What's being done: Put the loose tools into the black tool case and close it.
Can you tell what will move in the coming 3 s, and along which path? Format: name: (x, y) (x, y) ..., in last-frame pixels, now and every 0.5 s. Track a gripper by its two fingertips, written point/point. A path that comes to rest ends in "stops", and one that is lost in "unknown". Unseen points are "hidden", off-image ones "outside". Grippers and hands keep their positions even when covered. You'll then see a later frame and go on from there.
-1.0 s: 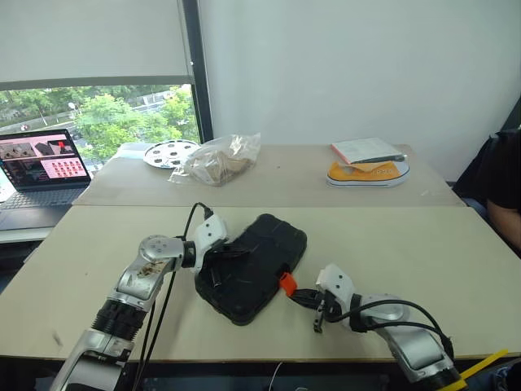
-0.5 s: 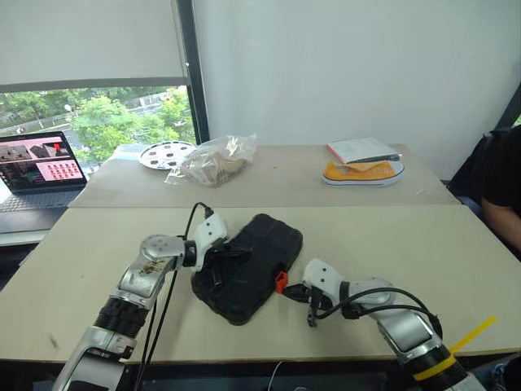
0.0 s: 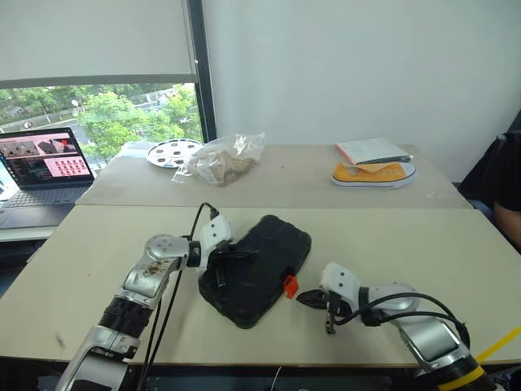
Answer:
left gripper: (259, 251)/(257, 253) (256, 250)/(255, 253) (256, 250)/(255, 253) (257, 250)/(256, 253) (259, 250)/(257, 253) (257, 250)/(255, 253) (222, 254)/(225, 263)
right gripper: (296, 297)/(296, 300) (287, 291)/(287, 293) (289, 289)/(288, 291) (294, 288)/(293, 290) (299, 287)/(299, 289) (292, 284)/(292, 286) (310, 278)/(306, 287)

